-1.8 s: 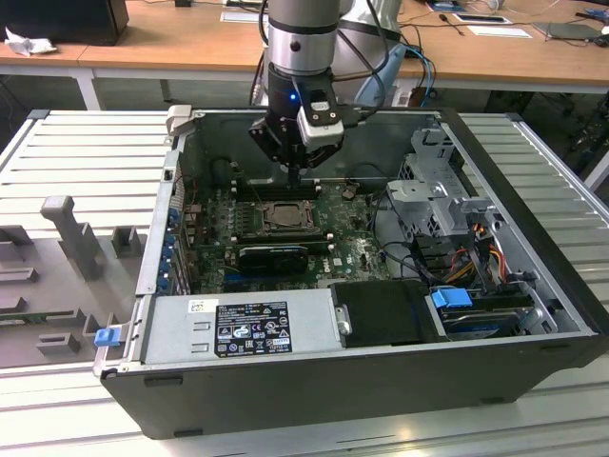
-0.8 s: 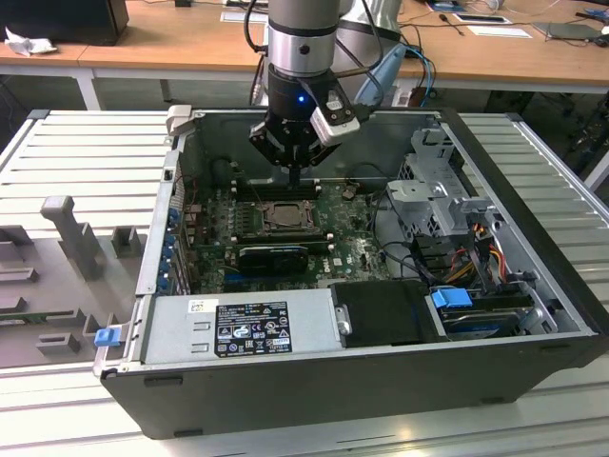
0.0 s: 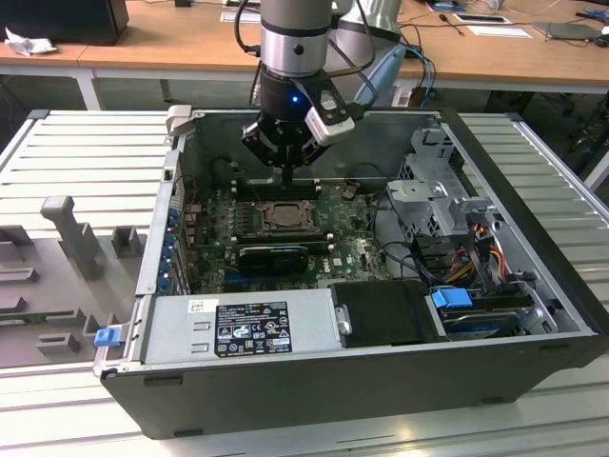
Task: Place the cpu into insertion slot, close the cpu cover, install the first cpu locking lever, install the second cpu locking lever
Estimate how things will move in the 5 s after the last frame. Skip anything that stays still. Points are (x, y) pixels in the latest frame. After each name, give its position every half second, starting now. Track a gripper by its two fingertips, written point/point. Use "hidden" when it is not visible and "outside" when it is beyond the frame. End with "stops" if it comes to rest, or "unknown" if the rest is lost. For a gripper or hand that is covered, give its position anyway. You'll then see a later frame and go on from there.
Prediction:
first metal cpu locking lever: (256, 193) (256, 193) (256, 193) (256, 193) (256, 193) (256, 193) (257, 192) (266, 191) (278, 193) stops
gripper: (288, 187)/(287, 187) (264, 188)/(264, 188) (250, 189)/(249, 189) (241, 188)/(241, 188) (238, 186)/(238, 186) (238, 183)/(238, 183) (245, 180)/(244, 180) (260, 180)/(260, 180) (273, 180)/(273, 181) stops

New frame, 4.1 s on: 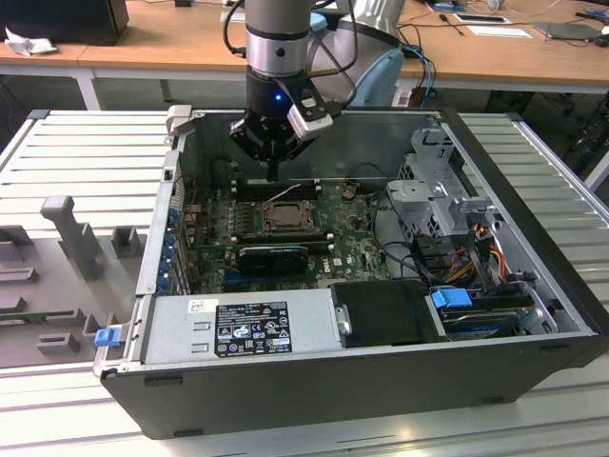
gripper: (273, 180)/(273, 181) (273, 177)/(272, 177) (275, 179)/(274, 179) (276, 181)/(276, 181) (283, 186)/(282, 186) (285, 187)/(285, 187) (288, 189)/(287, 189) (290, 191)/(290, 191) (292, 193)/(292, 193) stops

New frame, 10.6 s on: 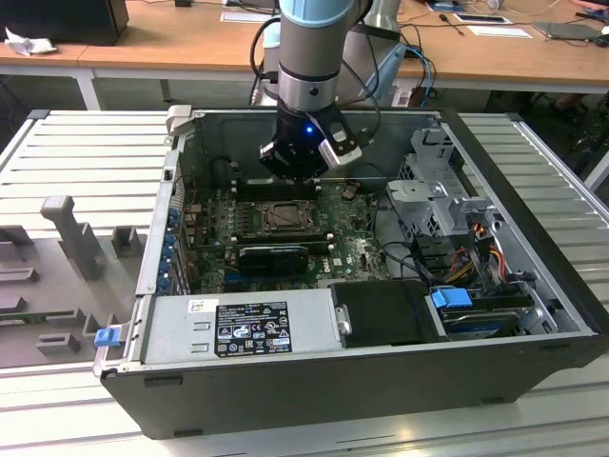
gripper: (297, 195)/(297, 195) (298, 186)/(297, 186) (298, 189)/(298, 189) (300, 200)/(299, 200) (302, 218)/(302, 218) (290, 221)/(289, 221) (277, 225)/(276, 225) (275, 229)/(274, 229) (270, 227)/(270, 227) stops

